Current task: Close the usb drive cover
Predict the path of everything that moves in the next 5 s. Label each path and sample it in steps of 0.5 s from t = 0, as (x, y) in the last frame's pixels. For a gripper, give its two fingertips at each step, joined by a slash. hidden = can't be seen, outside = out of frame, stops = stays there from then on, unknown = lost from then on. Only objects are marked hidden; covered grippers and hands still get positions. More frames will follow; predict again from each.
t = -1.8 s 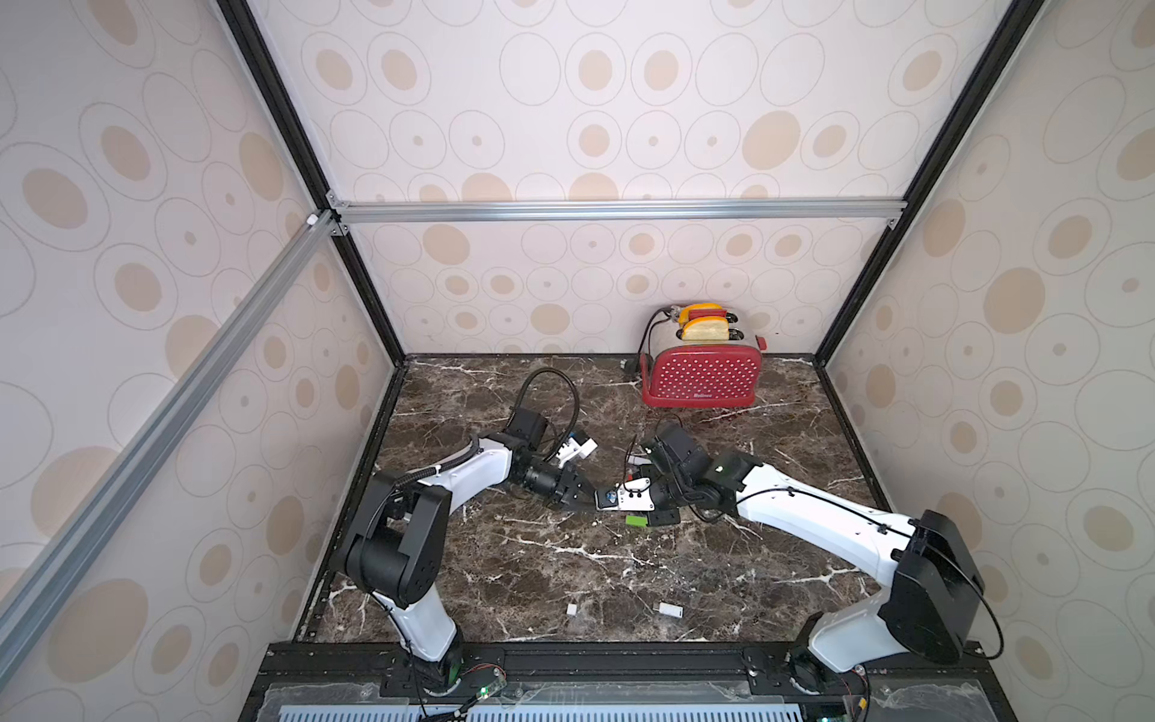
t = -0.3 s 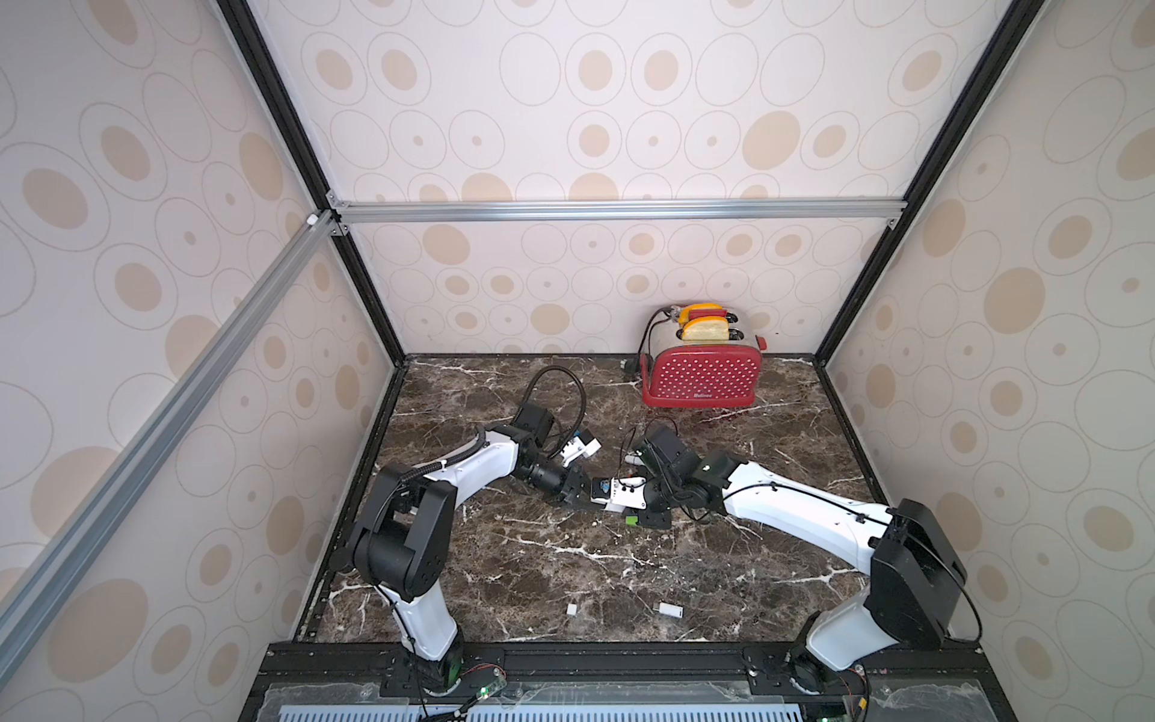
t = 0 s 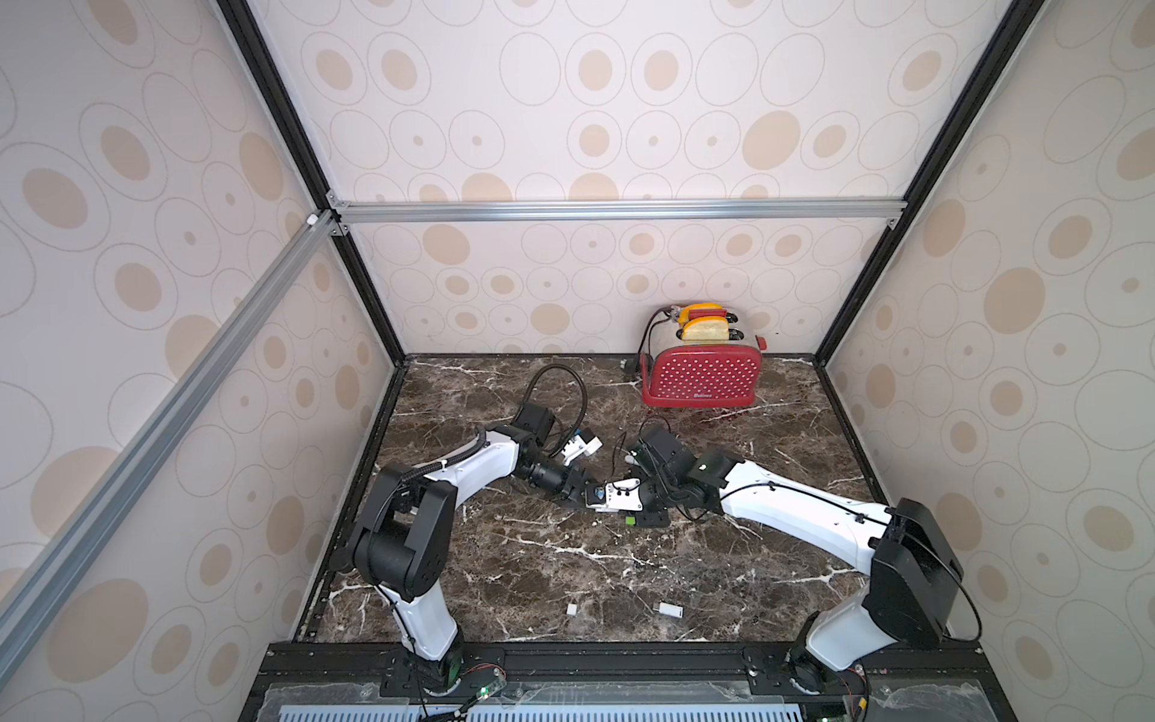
white USB cap: (570, 608) (570, 608) (570, 608) (570, 608) hidden hidden hidden hidden hidden hidden (567, 574)
left gripper: (606, 513)/(614, 498) (565, 498)/(574, 489) (543, 527)/(554, 518) (542, 538)/(554, 530) (530, 526)/(542, 518) (512, 504)/(523, 495) (514, 501)/(523, 492) (514, 500)/(523, 491) (513, 503)/(522, 494) (514, 507)/(523, 498) (513, 513)/(524, 504)
right gripper: (628, 509)/(628, 502) (644, 532)/(644, 525) (643, 547)/(643, 540) (643, 550)/(643, 538) (614, 569)/(614, 557) (570, 597)/(570, 585) (570, 608)/(570, 598) (571, 589)/(571, 582) (571, 572)/(571, 564) (563, 571)/(563, 559) (576, 547)/(576, 535)

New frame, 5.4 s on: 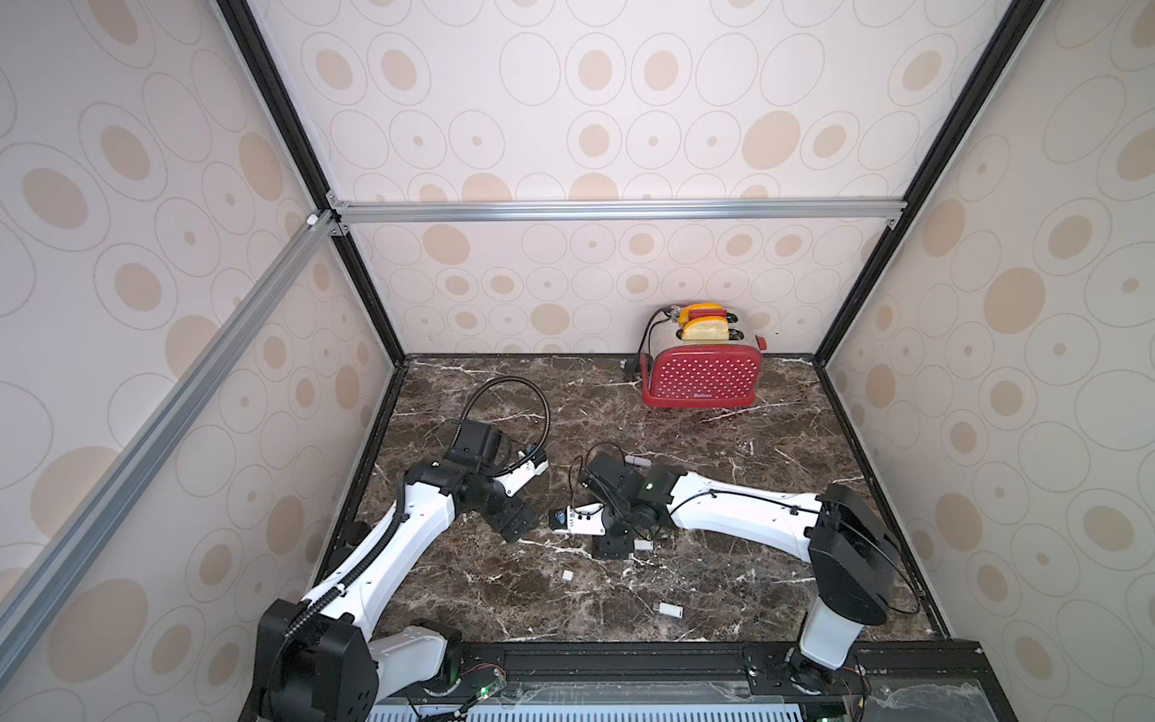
white USB cap: (567, 574) hidden hidden hidden hidden (577, 551) (577, 551) hidden hidden hidden hidden
left gripper: (522, 536)/(536, 527) (511, 518)/(523, 507) (509, 518)/(522, 507) (509, 519)/(522, 508) (509, 519)/(523, 509) (512, 523)/(526, 513) (541, 547)/(557, 539) (562, 560)/(578, 553) (567, 557)/(583, 549) stops
right gripper: (601, 549)/(601, 536) (577, 576)/(570, 565) (572, 578)/(567, 570) (577, 568)/(572, 560) (582, 558)/(578, 550) (592, 551)/(588, 539) (647, 549)/(645, 536) (683, 555)/(686, 542) stops

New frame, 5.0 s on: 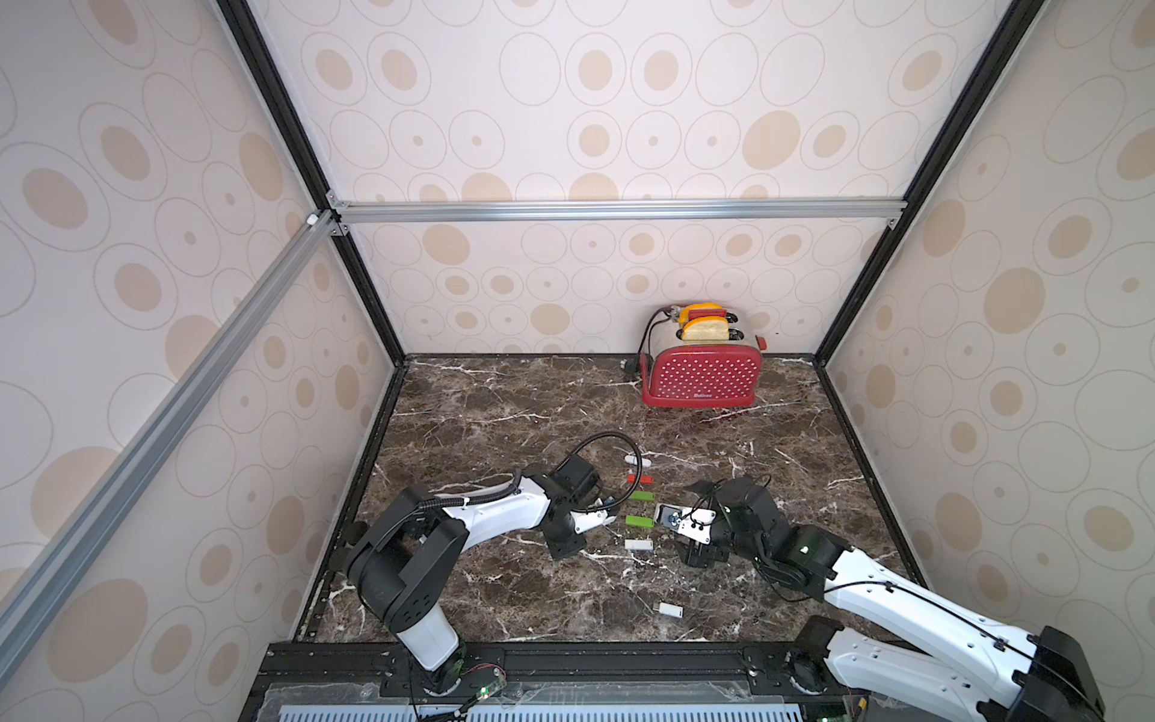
left gripper: (572, 552)/(585, 547) (577, 552)/(586, 548) (579, 552)/(587, 549) (579, 552)/(585, 549) (579, 552)/(584, 548) (572, 546)/(578, 543) (562, 541)/(568, 538) (562, 527)/(567, 524) (570, 501)/(575, 498) (573, 487)/(579, 483) (576, 480)/(581, 476)
right gripper: (686, 554)/(689, 541) (686, 554)/(689, 541) (686, 554)/(689, 541) (686, 554)/(689, 541) (688, 559)/(691, 546) (689, 575)/(691, 563) (677, 588)/(679, 576) (659, 553)/(661, 541) (634, 478)/(638, 468) (615, 455)/(619, 446) (602, 453)/(606, 444)

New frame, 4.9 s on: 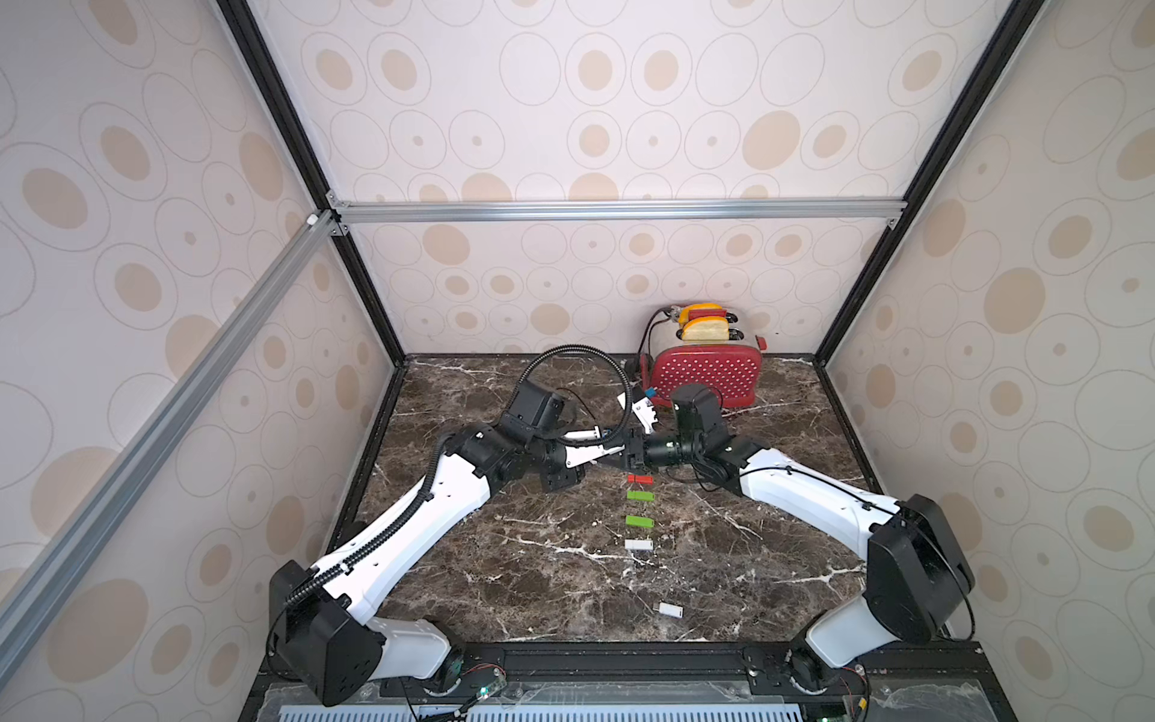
white USB cap: hidden hidden hidden (623, 437) (615, 434) (607, 439) (604, 440) stops
left gripper: (576, 480)/(581, 477) (576, 480)/(583, 475) (580, 473)/(589, 467) (587, 460)/(594, 452) (593, 445)/(598, 436) stops
right gripper: (603, 453)/(606, 444) (599, 453)/(603, 446) (617, 447)/(620, 441) (625, 440)/(627, 435) (616, 438)/(618, 432) (607, 442)/(609, 437) (605, 444)/(607, 438) (605, 444)/(606, 439) (605, 444)/(606, 439) (605, 446)/(607, 437) (621, 466)/(626, 453)

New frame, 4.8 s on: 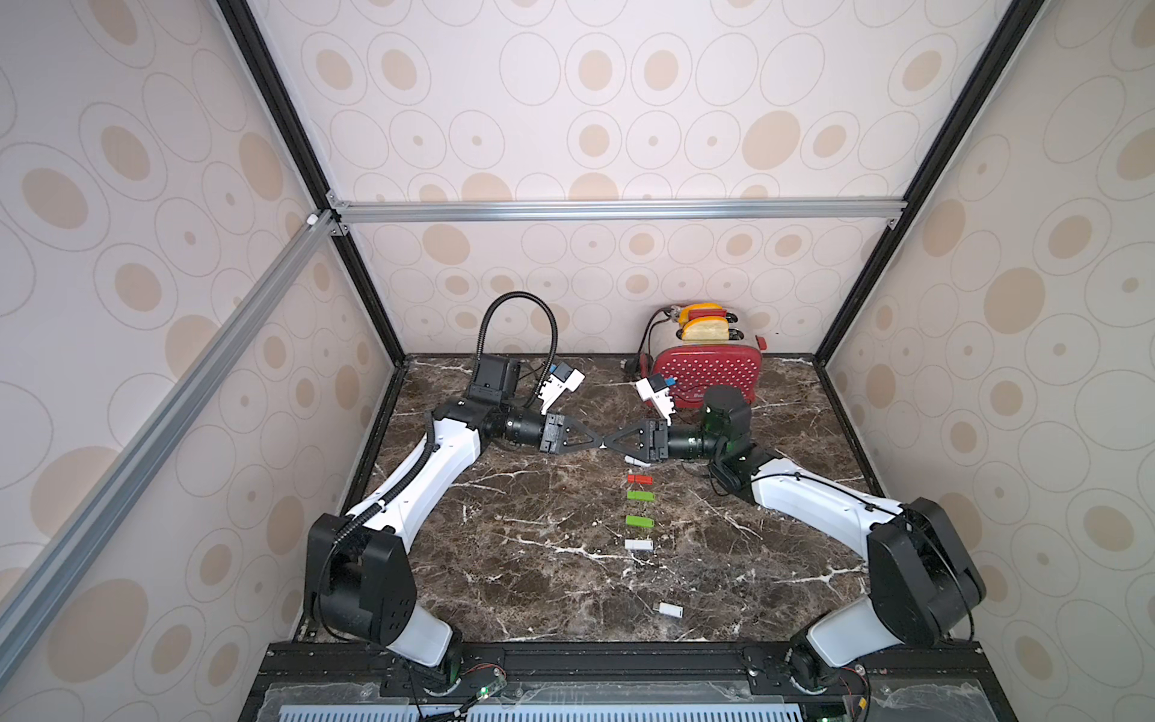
white USB cap: (603, 440) (594, 455) (588, 466) (588, 466) (588, 466) (588, 466) (591, 469) (594, 473) (610, 486) hidden hidden
left gripper: (601, 442)/(603, 439) (592, 457)/(594, 453) (587, 467)/(588, 464) (587, 467)/(588, 464) (587, 467)/(588, 464) (587, 467)/(588, 464) (589, 471)/(591, 467) (592, 475)/(594, 471) (613, 490)/(614, 487) (623, 497)/(624, 493) (629, 499)/(631, 496)
right gripper: (605, 448)/(608, 435) (646, 495)/(653, 480) (670, 592)/(671, 578) (668, 610)/(670, 597) (668, 610)/(670, 600) (668, 610)/(670, 602) (669, 589)/(671, 582) (671, 563)/(673, 556) (658, 521)/(660, 514) stops

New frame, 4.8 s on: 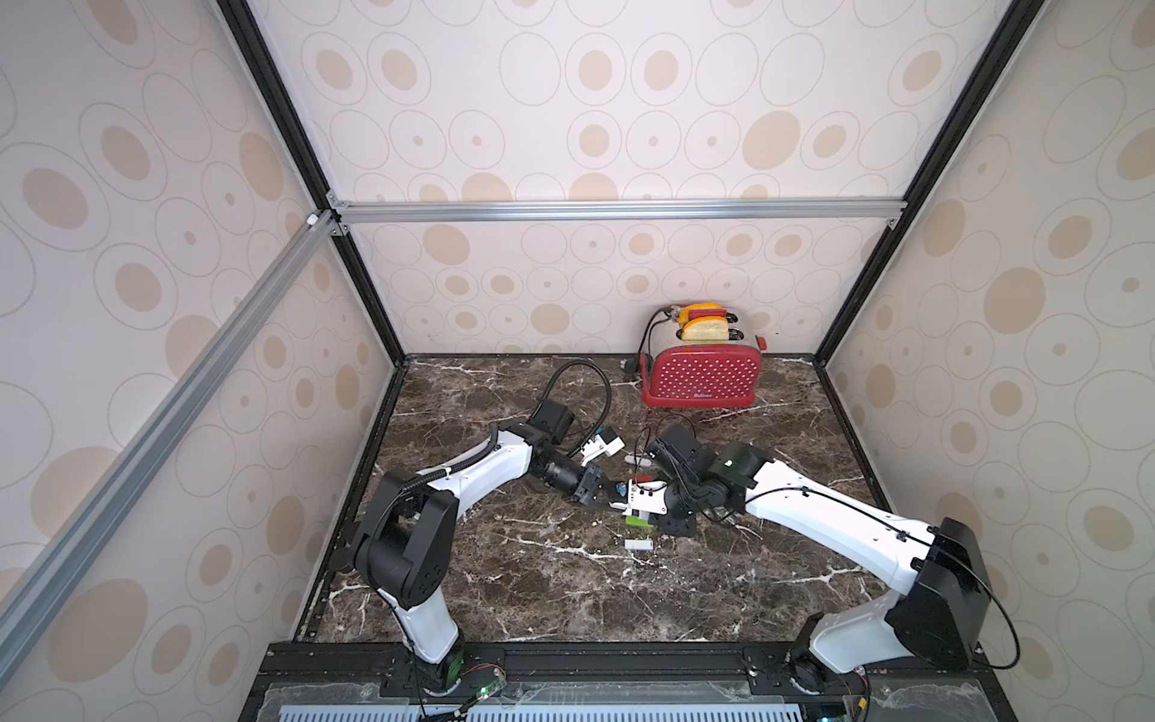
left gripper: (628, 500)/(630, 496) (630, 499)/(632, 495) (632, 497)/(634, 494) (633, 496)/(635, 492) (633, 494)/(635, 490) (633, 492)/(635, 488) (633, 494)/(636, 487) (603, 477)/(608, 468) (554, 462)/(559, 455) (533, 470)/(539, 462) (516, 477)/(521, 467)
right gripper: (653, 518)/(655, 511) (653, 516)/(654, 509) (652, 514)/(654, 507) (651, 512)/(653, 505) (649, 509)/(652, 502) (647, 507)/(650, 500) (647, 506)/(650, 499) (651, 528)/(652, 521) (646, 565)/(646, 558) (643, 573)/(643, 566) (643, 576)/(643, 568)

